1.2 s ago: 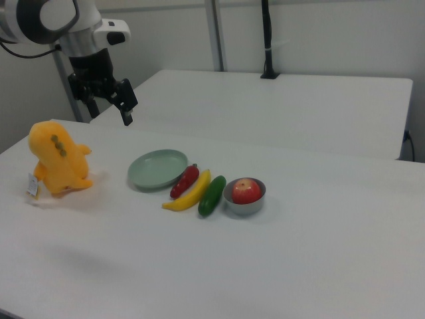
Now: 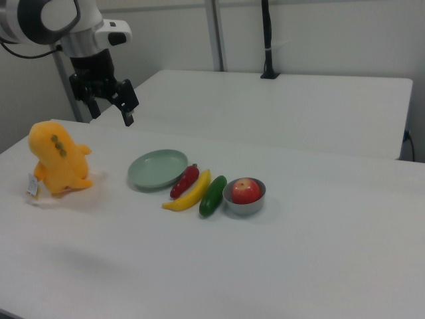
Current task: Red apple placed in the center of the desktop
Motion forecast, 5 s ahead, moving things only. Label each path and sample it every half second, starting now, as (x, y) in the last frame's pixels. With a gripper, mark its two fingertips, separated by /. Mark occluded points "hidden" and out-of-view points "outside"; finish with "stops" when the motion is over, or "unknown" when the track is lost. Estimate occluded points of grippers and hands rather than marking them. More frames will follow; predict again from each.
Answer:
red apple: (246, 192) (246, 192) (246, 192) (246, 192) (246, 192) (247, 192) (247, 192) (237, 176) (227, 161) (215, 148) (164, 175)
gripper: (130, 124)/(100, 118) (136, 135)/(106, 129) (188, 137)/(161, 131) (243, 152)/(216, 147) (259, 171)/(232, 166) (262, 183)/(235, 181) (262, 193)/(236, 191) (261, 194)/(240, 194) (260, 164)/(238, 165) (225, 145)/(202, 145) (175, 168)/(150, 167)

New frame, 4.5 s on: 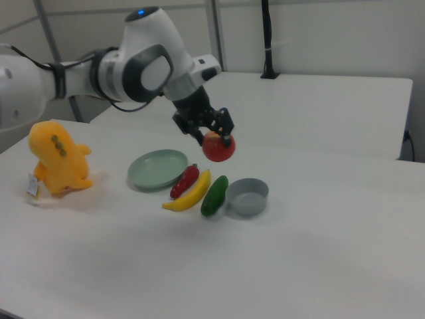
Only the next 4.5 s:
red apple: (218, 146) (168, 173) (148, 195) (144, 214) (141, 234) (139, 241) (138, 243) stops
gripper: (229, 145)/(206, 145) (178, 165)/(153, 165) (145, 215)/(118, 214) (146, 233)/(122, 232) (150, 239)/(126, 239) (152, 237)/(123, 236) (156, 217)/(127, 215) (153, 158)/(123, 155) (129, 129)/(99, 122) (118, 126)/(91, 117)

